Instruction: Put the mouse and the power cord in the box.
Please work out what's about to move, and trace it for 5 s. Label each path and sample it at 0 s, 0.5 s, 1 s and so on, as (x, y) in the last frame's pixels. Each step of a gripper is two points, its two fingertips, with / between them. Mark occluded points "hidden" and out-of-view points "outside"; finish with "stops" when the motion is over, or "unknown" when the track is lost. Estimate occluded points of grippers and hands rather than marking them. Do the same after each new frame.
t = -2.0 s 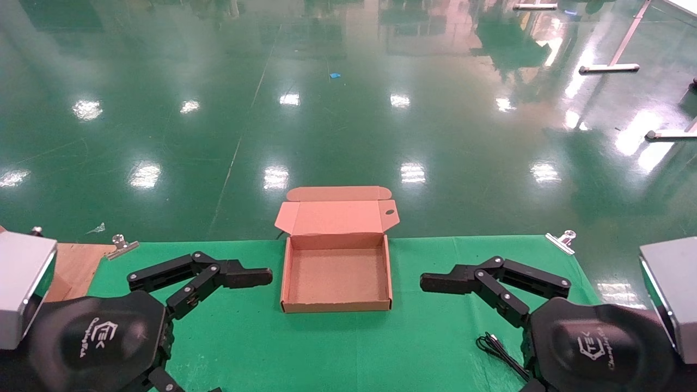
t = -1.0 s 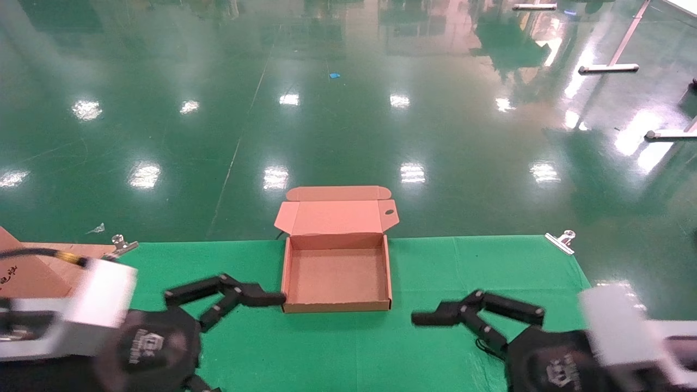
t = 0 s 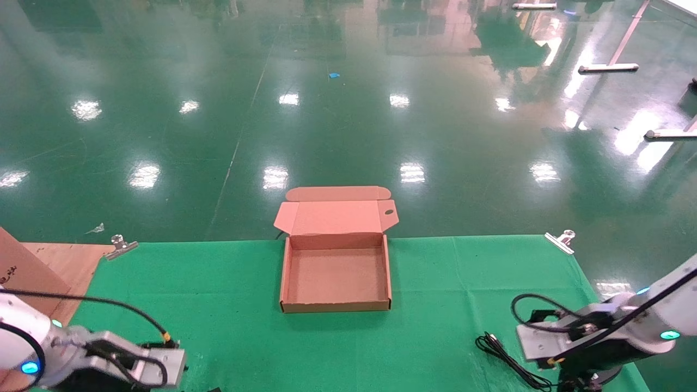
black wired mouse: (586, 370) (586, 370) (586, 370) (586, 370) (586, 370) (586, 370) (585, 368) (549, 353) (426, 292) (409, 256) (393, 259)
black bundled power cord: (176, 391) (176, 391) (176, 391) (176, 391) (176, 391) (179, 391) (181, 391) (191, 363) (225, 282) (270, 235) (338, 217)
robot's left gripper: outside/(190, 375) outside/(178, 382) outside/(181, 377) outside/(183, 377) outside/(182, 380) outside/(182, 391) outside (188, 369)/(194, 353) (226, 288)/(231, 274) (272, 237)/(277, 222) (334, 215)/(338, 203)
robot's right gripper: outside/(519, 351) outside/(508, 351) (524, 384)/(509, 339) (526, 382)/(514, 338) (524, 389)/(513, 348) (522, 387)/(515, 362) (519, 377)/(517, 368) (492, 341)/(491, 337) (450, 268)/(449, 264) (409, 221)/(408, 217) (411, 222)/(410, 218)

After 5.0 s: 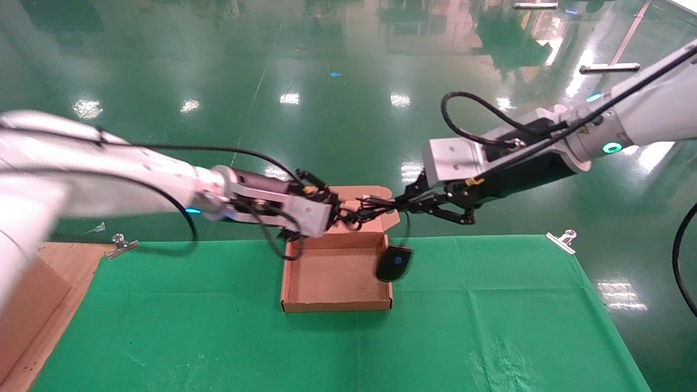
black wired mouse: (393, 259) (408, 273) (439, 285) (426, 295) (415, 290) (359, 276) (338, 263) (342, 274) stops
black bundled power cord: (338, 217) (346, 226) (335, 247) (355, 257) stops
robot's left gripper: (334, 215)/(338, 203) (346, 229)/(350, 218) (342, 250)/(347, 240) (343, 256)/(348, 244) (335, 264)/(344, 242) (310, 251)/(311, 210) (274, 234)/(267, 189) (273, 234)/(265, 188) (283, 239)/(272, 192) (296, 248)/(280, 197) (293, 269)/(278, 209)
robot's right gripper: (411, 222)/(410, 218) (427, 240)/(426, 236) (434, 255)/(433, 251) (433, 262)/(432, 258) (412, 257)/(410, 252) (358, 239)/(357, 235) (339, 248)/(339, 245) (338, 257)/(338, 251) (336, 270)/(336, 249) (338, 290)/(346, 249) (359, 307)/(372, 252)

